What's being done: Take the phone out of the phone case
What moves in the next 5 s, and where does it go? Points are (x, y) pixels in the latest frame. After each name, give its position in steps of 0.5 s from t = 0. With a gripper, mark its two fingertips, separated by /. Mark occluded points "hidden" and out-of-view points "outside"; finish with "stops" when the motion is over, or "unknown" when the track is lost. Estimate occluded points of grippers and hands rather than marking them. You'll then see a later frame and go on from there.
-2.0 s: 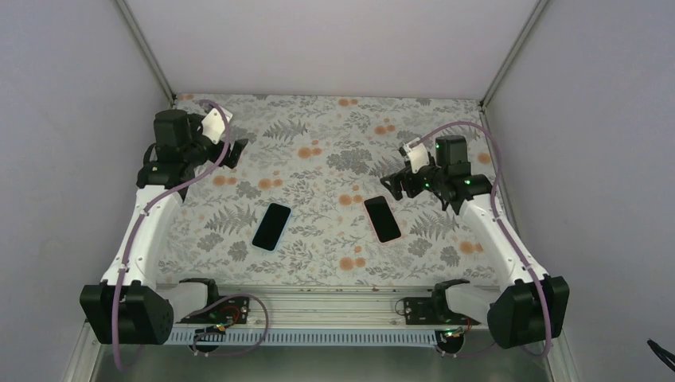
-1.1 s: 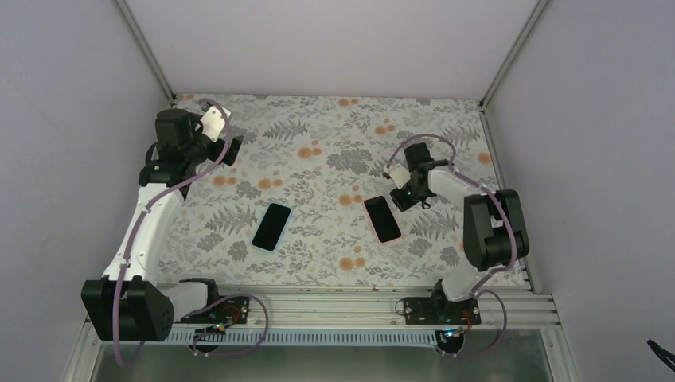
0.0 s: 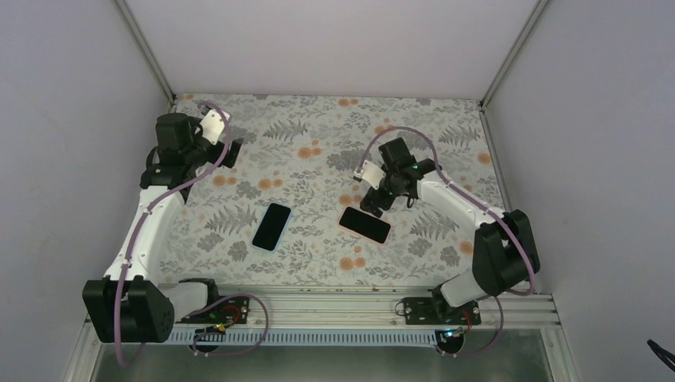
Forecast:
black phone: (365, 225) (365, 225) (365, 225) (364, 223) (361, 206) (338, 182) (324, 174) (319, 180) (316, 174) (314, 155) (316, 162)
pink phone case: (365, 225) (365, 225) (365, 225) (364, 223) (361, 206) (338, 182) (324, 174) (319, 180) (317, 174) (315, 154) (318, 161)
robot's left gripper: (209, 122)/(241, 140) (211, 124)/(243, 142) (214, 126)/(245, 144) (227, 129)/(254, 148) (277, 152)/(286, 169) (302, 166)/(305, 172) (308, 167)/(312, 170) (313, 169)/(314, 170) (312, 172)/(313, 173) (310, 151)/(310, 154) (314, 160)/(314, 163)
robot's right gripper: (362, 209)/(377, 183) (368, 242)/(378, 214) (368, 244)/(377, 216) (369, 237)/(374, 219) (364, 222)/(372, 201) (342, 195)/(351, 174) (326, 187)/(335, 166) (324, 190)/(332, 168) (329, 185)/(343, 156) (356, 181)/(369, 154) (353, 176)/(365, 150)

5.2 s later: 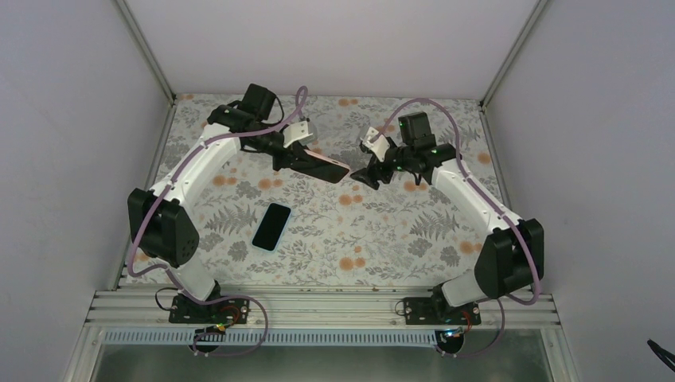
black phone: (317, 165) (317, 163) (316, 161) (314, 165) (314, 175) (309, 183) (306, 194) (314, 179) (323, 164) (332, 144) (347, 101)
pink phone case: (319, 164) (318, 162) (317, 160) (315, 164) (315, 174) (310, 182) (307, 193) (316, 178) (324, 163) (333, 143) (347, 101)
robot's left gripper: (314, 160)/(314, 163) (314, 159)/(314, 162) (313, 157)/(313, 160) (315, 159)/(315, 162) (313, 169)/(313, 172) (309, 172)/(309, 175) (309, 184)/(309, 187) (308, 153)/(312, 178) (299, 112)/(311, 151) (320, 118)/(334, 155) (337, 115)/(355, 147)
robot's right gripper: (352, 176)/(364, 150) (351, 168)/(364, 145) (349, 162)/(363, 140) (349, 161)/(362, 139) (340, 177)/(348, 153) (323, 185)/(324, 162) (316, 204)/(310, 190) (313, 196)/(312, 195) (333, 170)/(333, 169) (343, 150)/(343, 149) (355, 117)/(356, 116)

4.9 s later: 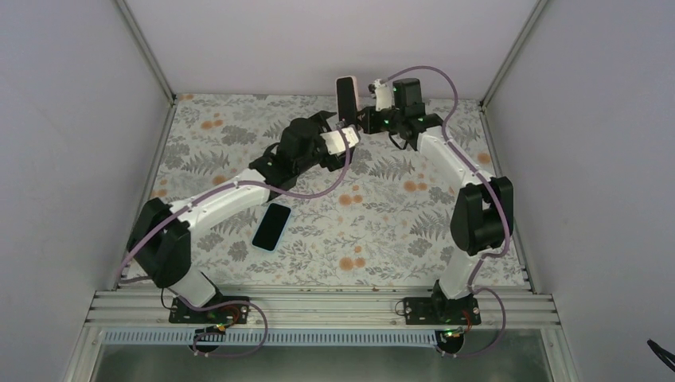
black phone: (347, 101) (345, 97) (338, 97) (335, 96) (333, 95) (334, 94) (339, 94) (338, 89) (336, 86) (329, 99) (295, 129)
pink phone case: (347, 101) (346, 97) (339, 97) (336, 96) (334, 95) (335, 94) (340, 94) (340, 90) (341, 89) (351, 100) (375, 116)
robot's left gripper: (336, 115)/(353, 147) (333, 109)/(354, 137) (330, 105)/(353, 132) (324, 104)/(348, 129) (316, 102)/(341, 127) (317, 102)/(342, 126) (315, 100)/(337, 117) (322, 103)/(333, 112) (328, 106)/(330, 108) (325, 109)/(327, 110) (290, 144)/(291, 145)
robot's right gripper: (355, 117)/(356, 116) (353, 114)/(354, 114) (347, 115)/(349, 115) (345, 113)/(346, 113) (343, 112)/(345, 112) (342, 112)/(344, 111) (340, 111)/(341, 111) (336, 110)/(337, 110) (333, 107)/(335, 107) (350, 110)/(351, 110) (382, 125)/(384, 125)

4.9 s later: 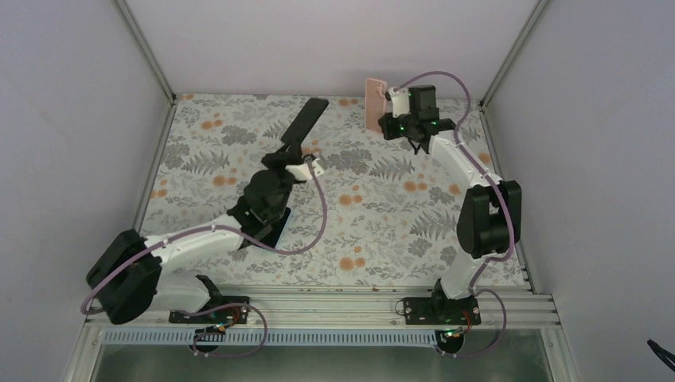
black phone: (304, 123) (237, 164) (229, 188) (233, 191) hidden (235, 193) stops
pink phone case: (376, 106) (369, 184) (377, 195) stops
phone in light blue case: (272, 227) (272, 227) (272, 227) (272, 227) (272, 227) (272, 227) (272, 227) (272, 227) (272, 227) (279, 221) (292, 213)
robot's left gripper: (296, 137)/(298, 138) (234, 177)/(235, 178) (223, 193)/(224, 195) (235, 169)/(249, 197) (259, 160)/(270, 184) (280, 185)/(280, 185) (279, 195)/(279, 195) stops
robot's right gripper: (381, 121)/(382, 121) (380, 197)/(381, 197) (386, 206)/(392, 204) (395, 189)/(414, 180) (353, 205)/(360, 188) (319, 242)/(319, 241) (276, 257)/(276, 257) (262, 251)/(262, 250) (262, 256)/(262, 255) (290, 240)/(290, 240) (310, 228)/(310, 227)

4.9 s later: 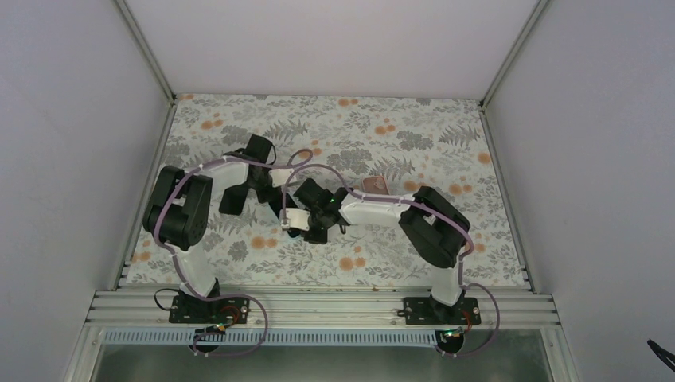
phone in light blue case: (288, 213) (308, 210) (308, 209) (306, 209) (306, 209) (306, 209) (306, 210) (307, 209) (307, 192) (296, 185) (283, 184)
robot's left gripper: (279, 196)/(279, 196) (278, 206)/(278, 206) (255, 191)/(267, 214) (257, 177)/(271, 200) (258, 178)/(272, 200) (258, 178)/(272, 200) (259, 180)/(273, 202) (254, 176)/(270, 196) (266, 178)/(279, 192) (272, 173)/(283, 185) (276, 176)/(277, 177)
robot's right gripper: (304, 233)/(304, 232) (328, 207)/(328, 204) (329, 230)/(326, 200) (321, 225)/(318, 196) (322, 224)/(316, 195) (320, 221)/(311, 193) (317, 221)/(309, 195) (317, 218)/(313, 197) (316, 207)/(316, 183) (297, 191)/(299, 166) (290, 188)/(293, 163)

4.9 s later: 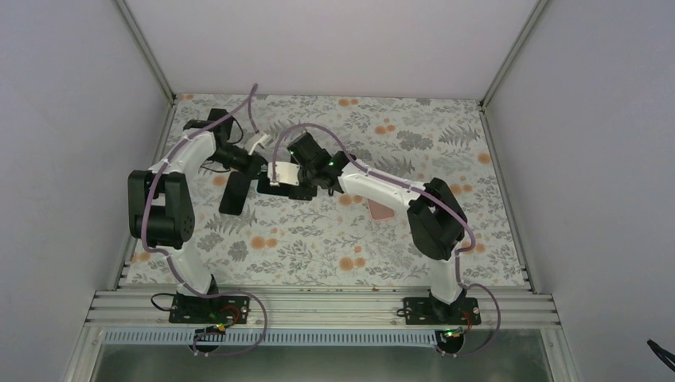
phone in light blue case: (284, 184) (282, 189) (293, 175) (297, 172) (297, 172) (298, 170) (298, 168) (297, 166) (297, 173) (298, 182) (299, 183)
robot's left gripper: (277, 173)/(278, 174) (278, 179)/(279, 180) (285, 164)/(285, 166) (291, 163)/(291, 166) (292, 163)/(293, 166) (293, 163)/(294, 166) (293, 161)/(294, 164) (293, 160)/(294, 163) (294, 159)/(294, 162) (295, 174)/(295, 176) (296, 173)/(296, 176)
robot's right gripper: (292, 192)/(294, 166) (292, 188)/(296, 160) (325, 173)/(332, 145) (326, 173)/(334, 147) (329, 171)/(336, 146) (330, 170)/(336, 146) (329, 168)/(335, 143) (330, 166)/(335, 141) (330, 165)/(335, 140) (347, 148)/(356, 124) (335, 180)/(338, 153)

